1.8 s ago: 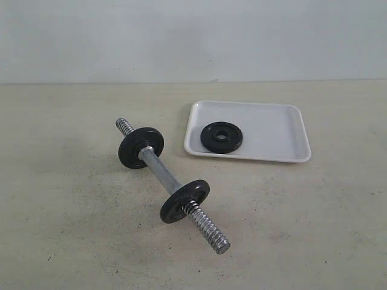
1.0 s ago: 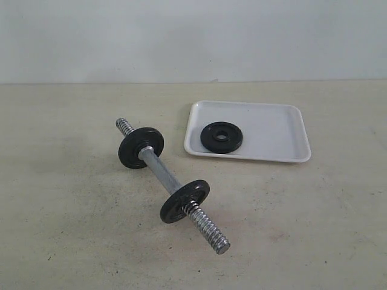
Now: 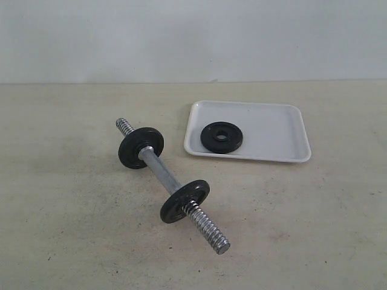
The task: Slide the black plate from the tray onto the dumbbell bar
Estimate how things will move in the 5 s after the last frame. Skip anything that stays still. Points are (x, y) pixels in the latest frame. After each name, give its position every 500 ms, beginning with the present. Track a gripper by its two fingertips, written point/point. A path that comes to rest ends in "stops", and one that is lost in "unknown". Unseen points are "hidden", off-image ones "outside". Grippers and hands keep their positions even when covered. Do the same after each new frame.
robot's left gripper: outside outside outside outside outside outside outside (33, 49)/(35, 53) (40, 17)/(42, 19) outside outside
robot's right gripper: outside outside outside outside outside outside outside outside outside (376, 192)/(377, 191) (362, 208)/(364, 207)

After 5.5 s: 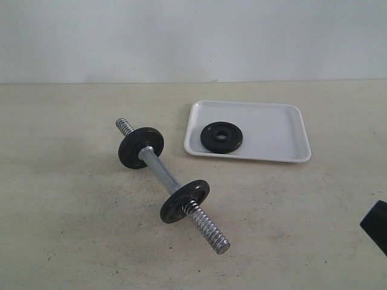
robot's left gripper: outside outside outside outside outside outside (114, 11)/(114, 14) (161, 119)/(157, 165) (160, 160)/(139, 200) (169, 157)/(148, 197) (189, 177)/(165, 215)
robot's right gripper: (361, 211)/(362, 209) (361, 211)/(362, 209) (351, 222)/(353, 221) (343, 234)/(345, 232) (337, 244)/(338, 242) (334, 249)/(335, 247) (336, 248)/(337, 246) (338, 245)/(340, 243) (338, 245)/(340, 243) (340, 242)/(342, 240) (341, 241)/(343, 239)

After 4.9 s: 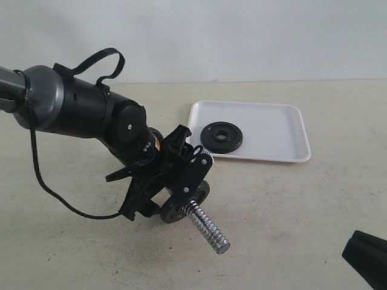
chrome dumbbell bar with plates: (167, 179) (167, 179) (160, 182) (153, 185) (146, 188) (133, 183) (123, 178) (126, 176) (111, 170) (103, 168) (102, 169)
robot's left gripper: (188, 175)/(164, 214) (192, 175)/(170, 210) (184, 190)/(174, 203) (183, 186)/(182, 200) (173, 189)/(174, 202) (159, 177)/(163, 189) (147, 174)/(152, 185) (151, 170)/(157, 181) (134, 159)/(142, 166) (126, 156)/(135, 163) (126, 156)/(134, 164)
robot's right gripper: (341, 241)/(343, 239) (341, 241)/(343, 239) (341, 241)/(343, 239) (342, 240)/(343, 239) (342, 240)/(343, 239) (343, 239)/(344, 237) outside outside outside (294, 10)/(295, 9) (238, 71)/(285, 57)

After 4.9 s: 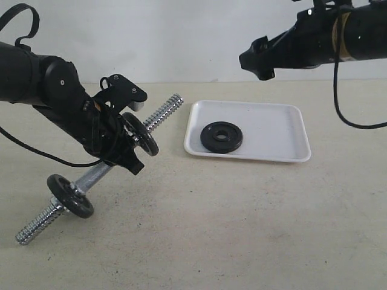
chrome dumbbell bar with plates: (102, 169) (102, 170) (100, 172) (99, 173) (96, 174) (91, 174) (85, 174) (80, 175) stops
robot's left gripper: (126, 156)/(134, 164) (125, 157)/(134, 165) (124, 160)/(133, 168) (123, 163)/(132, 170) (123, 163)/(132, 170) (117, 163)/(125, 170) (102, 161)/(111, 168) (102, 163)/(110, 170) (100, 166)/(109, 173) stops
robot's right gripper: (241, 62)/(287, 44) (223, 79)/(266, 66) outside (301, 101)/(355, 97) (249, 74)/(297, 82) (197, 127)/(242, 110) (209, 141)/(250, 119) (201, 139)/(240, 119) (203, 145)/(241, 127) (200, 144)/(238, 128) (199, 147)/(237, 132)

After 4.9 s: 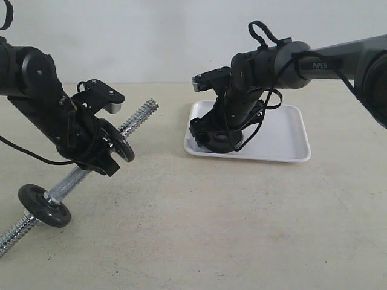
black weight plate: (221, 137) (221, 137) (221, 137) (232, 130) (243, 123) (247, 114) (224, 99) (208, 92) (206, 95) (203, 93) (199, 93)
chrome dumbbell bar with plates: (78, 176) (78, 176) (78, 176) (78, 176) (78, 176) (80, 176) (90, 178) (98, 178) (108, 177) (118, 174) (117, 166)
robot's left gripper: (100, 166)/(109, 173) (100, 166)/(109, 173) (100, 166)/(109, 173) (100, 166)/(109, 173) (100, 166)/(109, 173) (100, 166)/(109, 174) (105, 169)/(113, 176) (128, 166)/(135, 173) (131, 166)/(138, 173) (145, 163)/(152, 172) (144, 156)/(151, 164)
robot's right gripper: (199, 146)/(237, 131) (201, 150)/(240, 135) (202, 152)/(242, 137) (206, 150)/(241, 138) (231, 138)/(268, 123) (218, 115)/(255, 117) (198, 90)/(229, 107) (188, 82)/(217, 106) (187, 81)/(215, 107) (187, 81)/(215, 106) (177, 84)/(206, 108)

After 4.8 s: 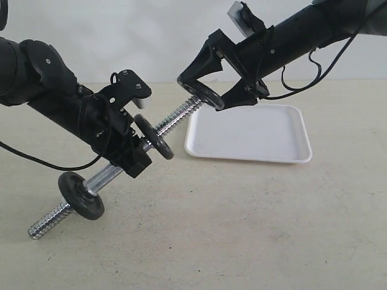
black weight plate: (201, 92) (196, 95) (194, 94) (188, 92) (177, 98) (162, 110) (148, 121) (147, 123) (154, 138) (156, 142) (153, 135)
chrome dumbbell bar with plates: (117, 166) (117, 167) (115, 166) (108, 164) (106, 163) (106, 163) (106, 163) (106, 163) (109, 175) (112, 179) (116, 173)
robot's left gripper: (144, 155)/(151, 164) (144, 156)/(151, 164) (141, 155)/(147, 163) (133, 149)/(140, 157) (133, 148)/(140, 156) (134, 147)/(141, 155) (132, 147)/(139, 154) (132, 148)/(140, 155) (138, 165)/(147, 169) (139, 164)/(148, 167) (140, 154)/(150, 155)
robot's right gripper: (182, 82)/(210, 106) (177, 85)/(206, 108) (176, 84)/(205, 108) (170, 80)/(199, 105) (160, 86)/(189, 109) (160, 87)/(189, 108) (156, 84)/(190, 111) (180, 88)/(213, 111) (197, 51)/(230, 77) outside/(238, 26) outside/(240, 24)

